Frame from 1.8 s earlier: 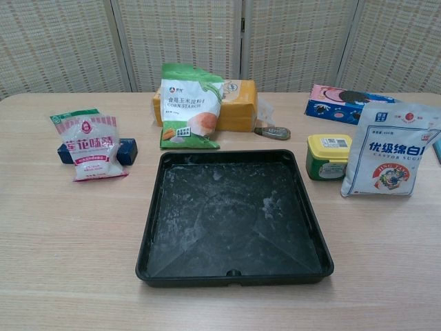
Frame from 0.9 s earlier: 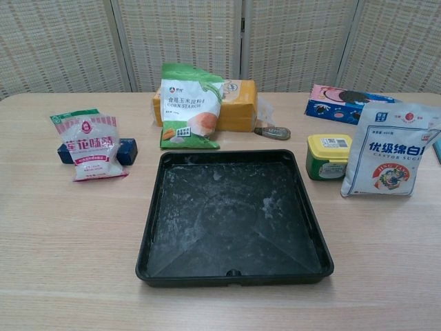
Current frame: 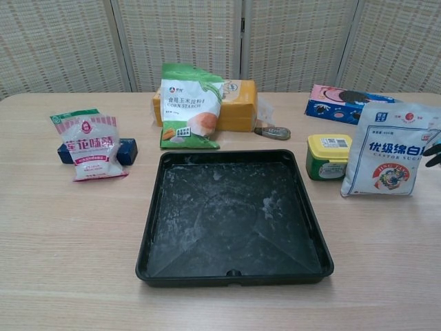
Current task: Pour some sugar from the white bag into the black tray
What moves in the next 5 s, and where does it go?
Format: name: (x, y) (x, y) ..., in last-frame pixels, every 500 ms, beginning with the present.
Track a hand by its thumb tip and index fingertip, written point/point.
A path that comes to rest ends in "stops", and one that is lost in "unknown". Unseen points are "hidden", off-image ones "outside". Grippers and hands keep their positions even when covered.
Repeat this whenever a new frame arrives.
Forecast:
white sugar bag: (387, 149) (387, 149) (385, 150) (403, 161) (425, 174) (435, 189) (439, 210) (440, 232) (439, 250) (438, 265) (438, 265)
five-fingered robot hand: (440, 192)/(426, 165) (418, 187)/(418, 163) (406, 180)/(412, 162) outside outside outside outside outside outside outside outside

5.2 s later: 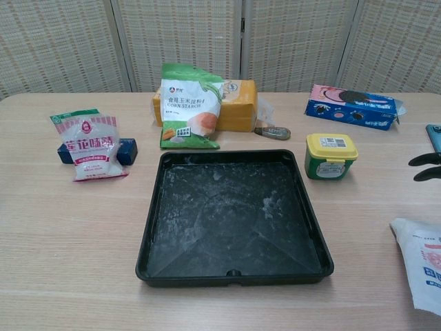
white sugar bag: (438, 265) (438, 265) (438, 265) (435, 265) (433, 263) (431, 238) (421, 174) (350, 137) (288, 143) (284, 150) (318, 149)
five-fingered robot hand: (440, 207)/(414, 179) (440, 238)/(438, 210) (440, 255)/(401, 232) (439, 259)/(386, 235) (440, 261)/(394, 245) (440, 240)/(409, 226) (440, 176)/(406, 156) (377, 142)/(342, 116) (314, 144)/(279, 124) (304, 155)/(274, 132) (331, 161)/(306, 131)

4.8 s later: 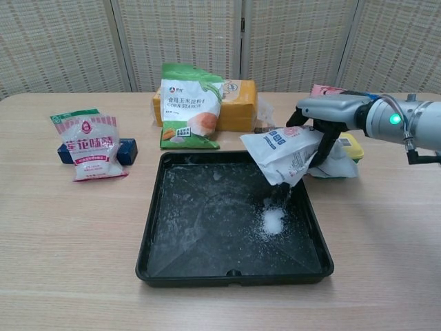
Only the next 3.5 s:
white sugar bag: (298, 154) (349, 141) (397, 141) (423, 190) (411, 211) (411, 211) (406, 220) (406, 221)
five-fingered robot hand: (310, 165)/(287, 137) (362, 154)/(334, 123) (411, 156)/(382, 122) (439, 203)/(418, 168) (433, 224)/(394, 188) (432, 204)/(383, 166) (440, 179)/(405, 141) outside

